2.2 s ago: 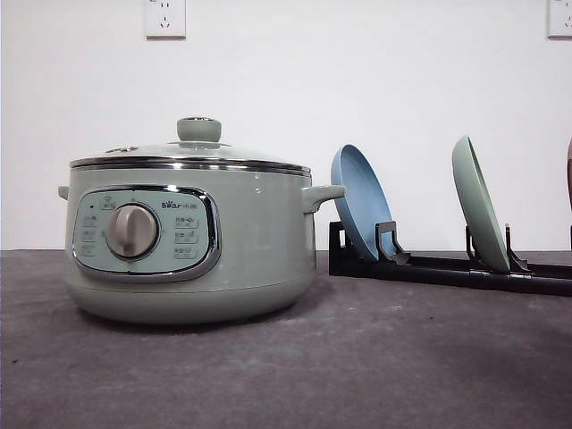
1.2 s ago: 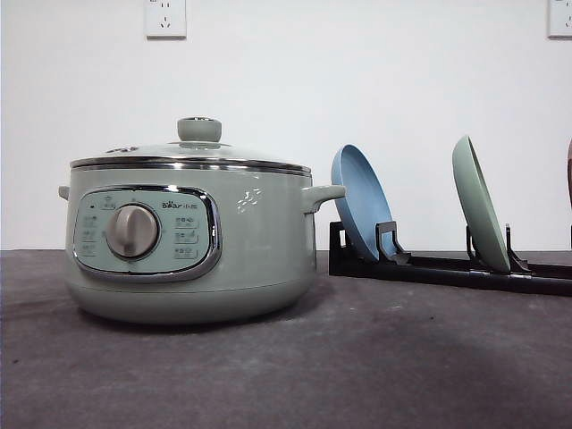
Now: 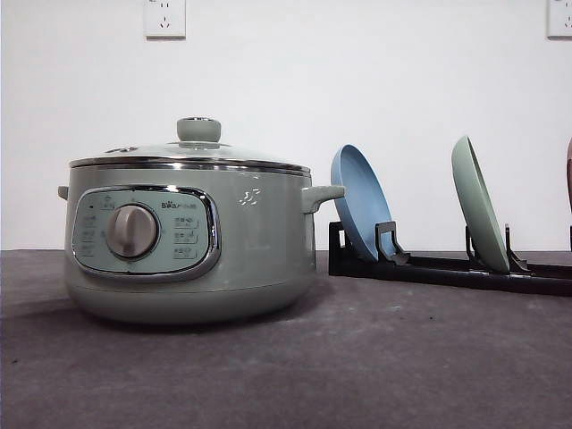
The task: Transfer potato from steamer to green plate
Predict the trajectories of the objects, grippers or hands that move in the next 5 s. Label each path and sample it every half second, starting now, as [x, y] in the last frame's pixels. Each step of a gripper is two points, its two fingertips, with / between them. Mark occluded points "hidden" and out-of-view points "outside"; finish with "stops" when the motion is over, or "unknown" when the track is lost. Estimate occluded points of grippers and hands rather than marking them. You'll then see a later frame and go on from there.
green plate: [481, 204] [481, 204] [481, 204] [481, 204] [481, 204] [481, 204] [481, 204] [479, 199] [477, 190] [494, 115] [515, 39]
right gripper: outside outside outside [518, 43]/[570, 63] [467, 58]/[529, 83] [444, 109]/[501, 131] [447, 131]/[482, 145] [449, 137]/[471, 144] [451, 132]/[466, 133] [457, 54]/[468, 51] outside

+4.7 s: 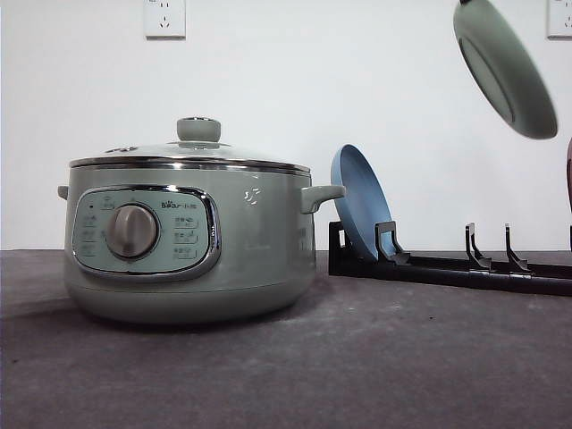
green plate: [506, 68] [521, 20] [534, 25] [514, 146] [497, 243] [488, 309] [491, 338] [492, 349] stops
right gripper: [461, 3]/[470, 0] outside outside [480, 97]/[496, 88] [440, 223]/[451, 213] [414, 305]/[427, 292] [409, 363]/[436, 335] [355, 208]/[411, 211] [482, 57]/[538, 65] outside outside

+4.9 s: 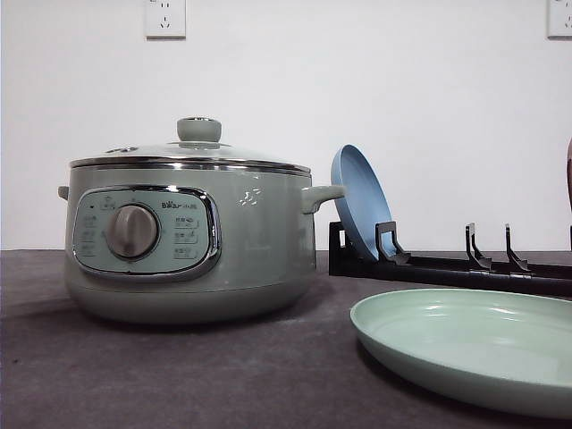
glass steamer lid: [191, 152] [191, 152] [191, 152] [191, 152] [191, 152] [191, 152] [191, 152] [191, 151] [184, 121] [171, 71] [124, 63]
left gripper: outside outside outside outside [175, 118]/[234, 97] [177, 135]/[232, 118] [180, 137]/[226, 127] [182, 137]/[222, 133] [172, 102]/[212, 98] [156, 43]/[198, 39] [112, 34]/[147, 31]

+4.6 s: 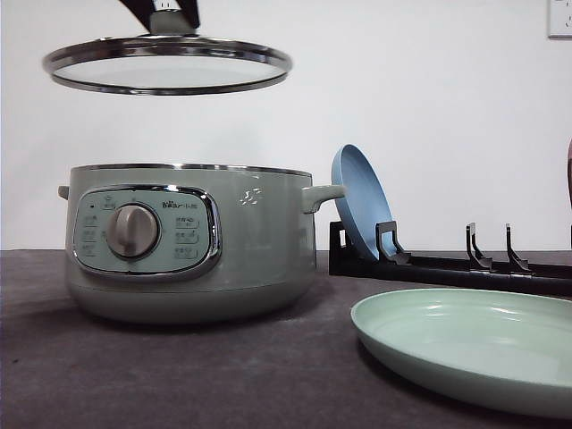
glass steamer lid: [168, 61] [114, 63] [59, 66] [4, 68] stops
orange-brown potato: hidden hidden hidden hidden hidden hidden hidden hidden [247, 64] hidden [481, 57]
left gripper: [153, 31]/[196, 28] [102, 35]/[135, 32] [51, 38]/[74, 35] [0, 42]/[13, 39] stops
right gripper: outside outside outside [335, 0]/[375, 30] [192, 108]/[249, 136] [162, 195]/[220, 214] [167, 216]/[215, 231] [175, 220]/[211, 233] [214, 93]/[251, 97] outside [436, 61]/[496, 54]

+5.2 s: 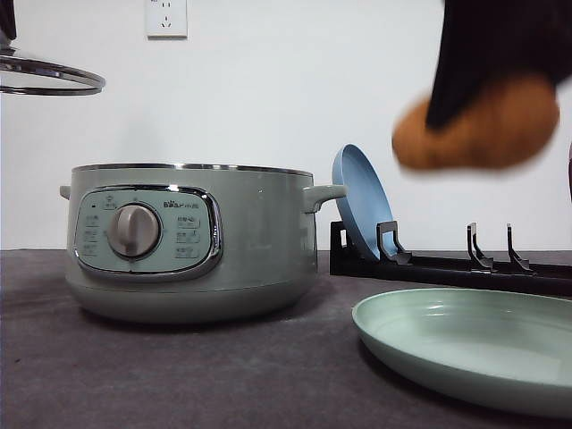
glass steamer lid: [4, 68] [4, 68] [4, 68] [5, 68] [13, 66] [42, 64] [112, 60] [176, 57] [183, 87] [190, 128] [192, 144]
orange-brown potato: [476, 123] [487, 202] [498, 281] [505, 326] stops
left gripper: [0, 42]/[13, 39] [0, 42]/[13, 39] [0, 42]/[13, 39] [0, 42]/[14, 39] [2, 40]/[27, 38] [23, 37]/[68, 35] [93, 31]/[139, 28] [159, 26]/[205, 22] [170, 60]/[213, 56] [180, 105]/[221, 101] [183, 125]/[222, 120]
right gripper: [432, 129]/[492, 120] [443, 203]/[502, 195] [454, 278]/[513, 269] [476, 214]/[529, 219] [548, 37]/[570, 45] outside outside outside outside outside outside

